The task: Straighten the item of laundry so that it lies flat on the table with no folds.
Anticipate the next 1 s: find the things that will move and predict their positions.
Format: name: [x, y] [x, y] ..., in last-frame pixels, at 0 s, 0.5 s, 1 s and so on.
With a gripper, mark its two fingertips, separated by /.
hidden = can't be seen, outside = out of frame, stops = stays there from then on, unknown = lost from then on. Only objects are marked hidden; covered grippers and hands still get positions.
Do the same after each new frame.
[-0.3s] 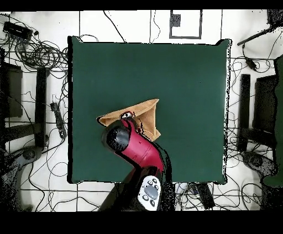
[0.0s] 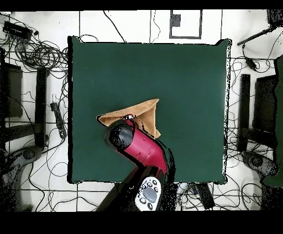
orange towel: [135, 121] [131, 120] [126, 124]
gripper: [134, 120]/[137, 128] [131, 126]/[134, 134] [125, 125]/[127, 134]

